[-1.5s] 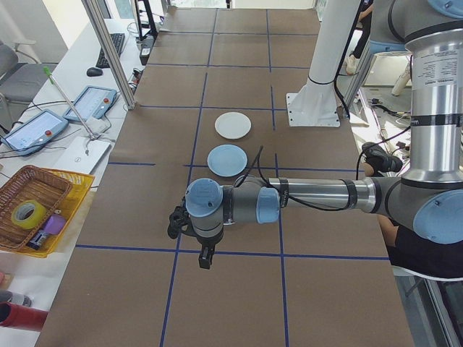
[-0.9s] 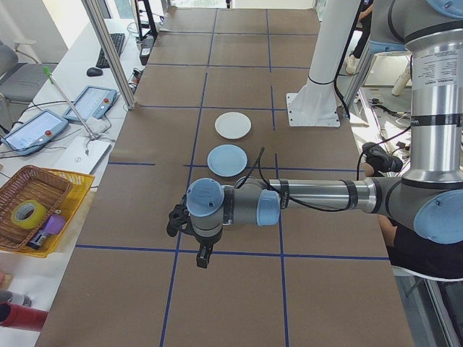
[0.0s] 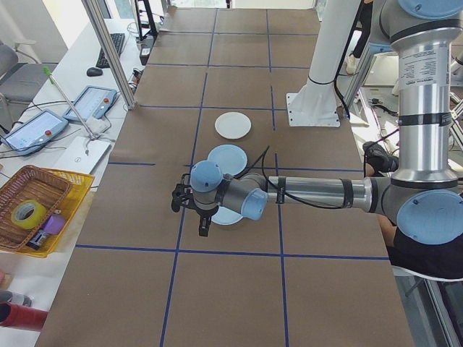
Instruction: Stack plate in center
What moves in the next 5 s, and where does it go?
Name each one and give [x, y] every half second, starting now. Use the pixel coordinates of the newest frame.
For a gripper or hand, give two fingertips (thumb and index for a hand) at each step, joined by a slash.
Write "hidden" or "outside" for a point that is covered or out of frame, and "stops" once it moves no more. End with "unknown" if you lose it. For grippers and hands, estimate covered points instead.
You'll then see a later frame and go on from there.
light blue plate: [226, 205] [226, 205] [226, 205] [226, 205] [226, 205] [226, 204] [226, 204] [226, 202] [226, 199] [225, 192] [224, 185]
black robot gripper: [203, 236]/[204, 231] [210, 237]/[211, 232] [218, 238]/[218, 233] [222, 237]/[222, 232] [223, 236]/[223, 231] [223, 234]/[223, 230] [223, 232]/[223, 230] [223, 230]/[223, 228] [223, 228]/[223, 225] [222, 222]/[222, 220] [221, 217]/[221, 215]

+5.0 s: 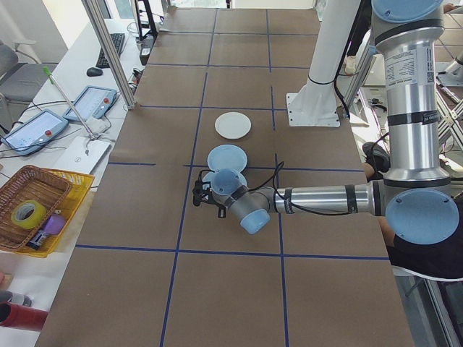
light blue plate: [224, 185] [225, 176] [226, 167] [227, 160] stops
black robot gripper: [221, 218]/[221, 215] [224, 202]/[224, 199] [227, 186]/[227, 183] [229, 173]/[229, 170] [230, 165]/[230, 161] [233, 152]/[233, 148] [236, 140]/[235, 135] [239, 142]/[239, 138] [240, 142]/[239, 139] [239, 139]/[238, 137] [237, 136]/[236, 133]

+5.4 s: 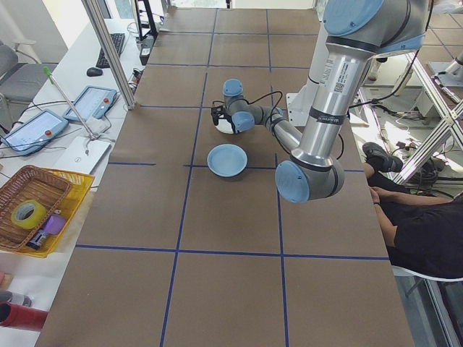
white plate: [231, 120] [229, 127] [228, 134] [227, 142] [225, 151] [226, 156] [226, 160] stops
black robot gripper: [236, 133]/[235, 131] [233, 141]/[233, 139] [230, 150]/[230, 147] [228, 159]/[228, 157] [225, 168]/[225, 166] [223, 171]/[223, 167] [220, 174]/[220, 169] [206, 185]/[207, 180] [192, 196]/[194, 191] [187, 212]/[189, 208] [197, 239]/[199, 235]
human hand on the left: [375, 192]/[370, 188] [403, 181]/[399, 176] [430, 169]/[429, 163] [439, 162]/[438, 156] [414, 164]/[408, 161] [410, 166]/[404, 162] [405, 168]/[400, 163] outside outside outside outside
human hand on the right: outside outside outside [451, 160]/[452, 155] [432, 151]/[427, 149] outside outside outside outside [454, 158]/[457, 151] [454, 157]/[457, 150]

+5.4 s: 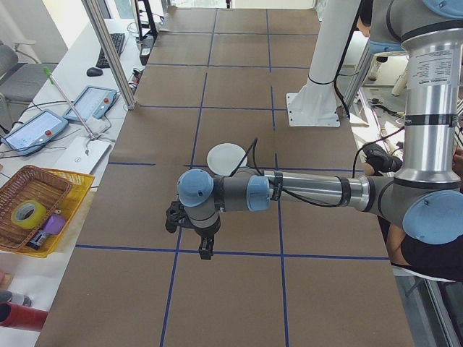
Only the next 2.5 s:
human hand on the right: [454, 156]/[457, 150] [454, 161]/[457, 154] [454, 165]/[456, 158] [454, 168]/[456, 160] outside outside

